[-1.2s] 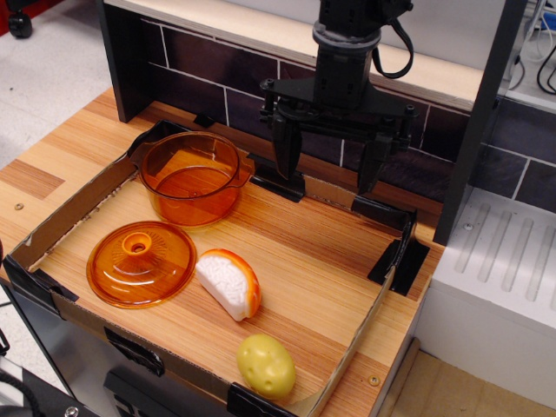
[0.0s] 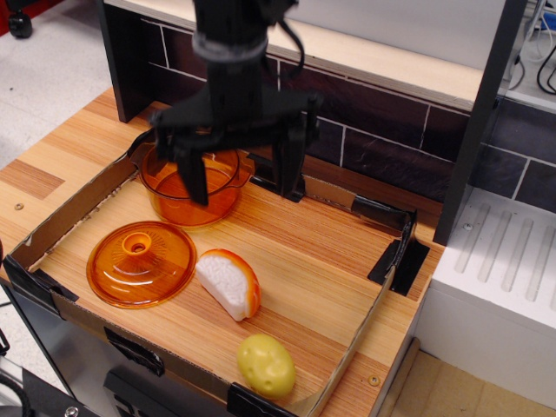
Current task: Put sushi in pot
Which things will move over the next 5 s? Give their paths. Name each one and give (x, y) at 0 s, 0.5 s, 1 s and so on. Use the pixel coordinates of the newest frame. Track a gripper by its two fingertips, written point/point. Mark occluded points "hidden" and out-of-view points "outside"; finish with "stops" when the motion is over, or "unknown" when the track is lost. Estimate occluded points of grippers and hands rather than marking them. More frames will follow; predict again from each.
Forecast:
orange and white sushi: (228, 283) (228, 283) (228, 283) (229, 283) (231, 283) (231, 273) (217, 227) (202, 181) (189, 151) (188, 163) (188, 175)
black robot gripper: (201, 205)/(286, 195) (183, 265)/(266, 246) (198, 287)/(275, 263) (204, 303)/(277, 277) (204, 314)/(274, 289) (212, 302)/(264, 284) (198, 255)/(248, 237) (184, 207)/(233, 189) (170, 176)/(218, 160) (169, 177)/(221, 158) (168, 177)/(224, 156)

